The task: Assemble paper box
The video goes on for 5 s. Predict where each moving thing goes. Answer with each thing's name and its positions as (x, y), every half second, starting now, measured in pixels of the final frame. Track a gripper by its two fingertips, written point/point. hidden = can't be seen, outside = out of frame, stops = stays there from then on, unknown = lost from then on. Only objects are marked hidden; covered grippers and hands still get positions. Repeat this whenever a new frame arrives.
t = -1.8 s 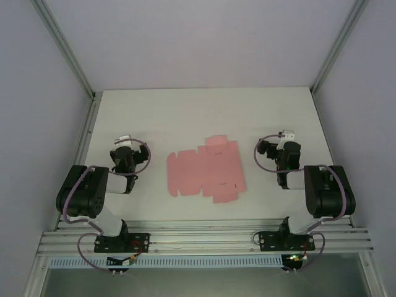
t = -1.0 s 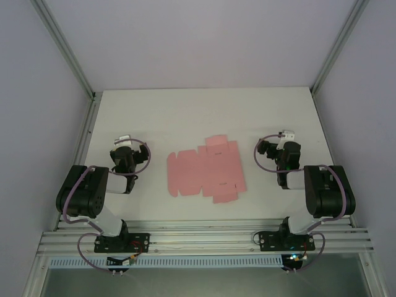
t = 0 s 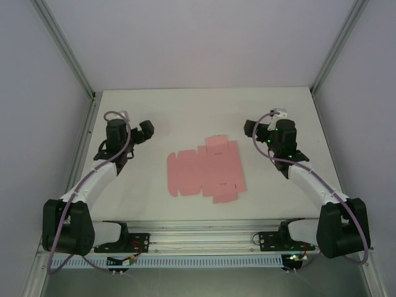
pink paper box blank: (209, 170) (209, 170) (209, 169) (211, 166) (213, 163) (215, 160) (216, 158) (215, 155) (216, 157) (219, 171) (215, 174)
robot's left gripper: (130, 130)/(149, 123) (159, 165)/(175, 157) (167, 169)/(181, 162) (181, 160)/(182, 159) (184, 154)/(184, 154) (185, 150)/(185, 150) (182, 151)/(182, 151) (173, 150)/(180, 151) (147, 128)/(166, 127) (168, 137)/(184, 139) (188, 139)/(196, 145)
robot's right gripper: (251, 120)/(271, 123) (222, 149)/(238, 153) (221, 152)/(236, 157) (222, 150)/(239, 156) (239, 148)/(253, 155) (240, 156)/(246, 161) (245, 152)/(248, 153) (247, 151)/(247, 151) (240, 139)/(240, 139) (228, 150)/(228, 150) (222, 146)/(222, 146)

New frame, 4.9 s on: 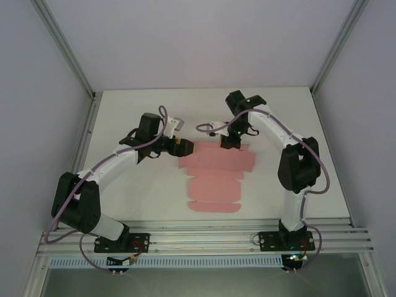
pink paper box blank: (215, 174) (214, 175) (214, 176) (210, 172) (203, 164) (201, 161) (199, 154) (199, 157) (198, 157) (202, 160) (204, 161)
robot's left gripper: (185, 140)/(196, 146) (192, 140)/(195, 143) (196, 144)/(196, 144) (199, 138)/(199, 138) (203, 131)/(203, 131) (186, 128)/(206, 135) (148, 137)/(166, 137) (172, 143)/(176, 144) (176, 140)/(176, 140) (191, 147)/(191, 147) (200, 151)/(201, 152)
robot's right gripper: (223, 145)/(223, 145) (221, 146)/(221, 146) (221, 147)/(221, 147) (219, 144)/(219, 144) (217, 140)/(217, 140) (215, 137)/(215, 137) (219, 132)/(219, 132) (218, 135)/(218, 135) (218, 135)/(218, 135) (220, 136)/(220, 136) (223, 141)/(223, 141)

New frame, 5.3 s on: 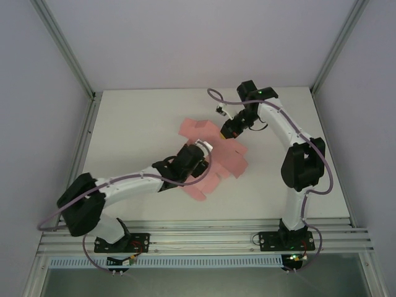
pink paper box blank: (204, 158) (207, 156) (211, 153) (210, 146) (209, 151) (209, 154) (209, 155) (211, 156) (212, 156) stops
robot's left gripper: (193, 147)/(205, 158) (147, 137)/(170, 138) (135, 145)/(155, 138) (136, 145)/(156, 137) (138, 147)/(158, 139) (142, 147)/(161, 139) (157, 131)/(172, 126) (176, 141)/(186, 140) (187, 141)/(193, 143) (192, 149)/(196, 151) (193, 152)/(197, 154)
robot's right gripper: (223, 136)/(223, 136) (222, 137)/(222, 137) (218, 125)/(218, 125) (215, 118)/(215, 118) (213, 130)/(213, 130) (213, 136)/(213, 136) (213, 136)/(213, 136) (212, 135)/(212, 135) (213, 135)/(213, 135) (213, 136)/(213, 136) (214, 139)/(214, 139)

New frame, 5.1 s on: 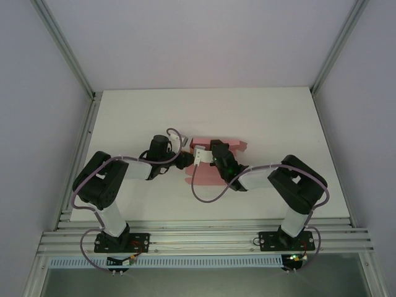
robot's left gripper: (192, 152)/(196, 154) (190, 150)/(195, 153) (195, 149)/(199, 151) (197, 148)/(200, 150) (198, 144)/(203, 147) (195, 139)/(201, 143) (179, 125)/(186, 128) (173, 136)/(180, 138) (162, 139)/(172, 138) (179, 143)/(184, 143) (194, 148)/(196, 149)
robot's right gripper: (214, 140)/(214, 140) (213, 142)/(213, 142) (214, 141)/(214, 141) (216, 140)/(216, 140) (217, 136)/(217, 136) (218, 132)/(218, 132) (215, 142)/(215, 142) (213, 137)/(213, 137) (215, 136)/(215, 136) stops

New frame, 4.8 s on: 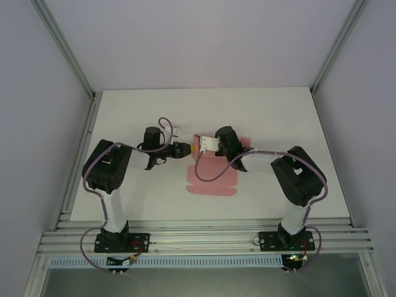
pink paper box blank: (216, 163) (216, 163) (222, 163) (216, 171) (214, 173) (214, 174) (213, 174) (212, 173) (215, 174) (220, 176) (219, 175)
robot's left gripper: (192, 146)/(195, 147) (195, 149)/(197, 149) (199, 153)/(203, 155) (193, 160)/(198, 162) (191, 163)/(197, 167) (192, 162)/(197, 165) (195, 162)/(195, 162) (195, 157)/(195, 157) (206, 157)/(206, 157) (209, 157)/(209, 157) (208, 155)/(210, 156)
robot's right gripper: (218, 135)/(218, 135) (217, 135)/(217, 135) (217, 137)/(217, 137) (214, 147)/(214, 147) (213, 151)/(213, 151) (213, 152)/(213, 152) (215, 153)/(215, 153) (212, 165)/(223, 145) (227, 129)/(246, 121) (221, 156)/(232, 154) (220, 158)/(229, 156)

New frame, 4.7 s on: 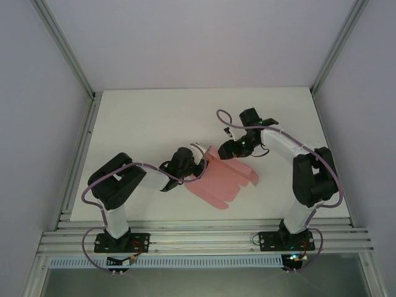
pink paper box blank: (220, 176) (218, 175) (220, 173) (225, 175) (225, 181) (225, 181) (226, 179) (229, 174) (231, 169) (220, 173) (213, 162)
robot's left gripper: (208, 157)/(209, 158) (210, 153)/(213, 155) (212, 154)/(212, 154) (214, 162)/(214, 162) (215, 162)/(215, 162) (216, 159)/(219, 161) (218, 156)/(219, 156) (214, 151)/(214, 151) (213, 149)/(213, 149) (205, 152)/(205, 152) (193, 143)/(194, 143)
robot's right gripper: (220, 157)/(230, 155) (220, 158)/(228, 156) (221, 156)/(229, 155) (219, 147)/(228, 146) (220, 153)/(227, 152) (219, 153)/(225, 153) (220, 150)/(226, 150) (220, 146)/(226, 147) (220, 143)/(227, 143) (225, 120)/(243, 119) (238, 136)/(253, 132)

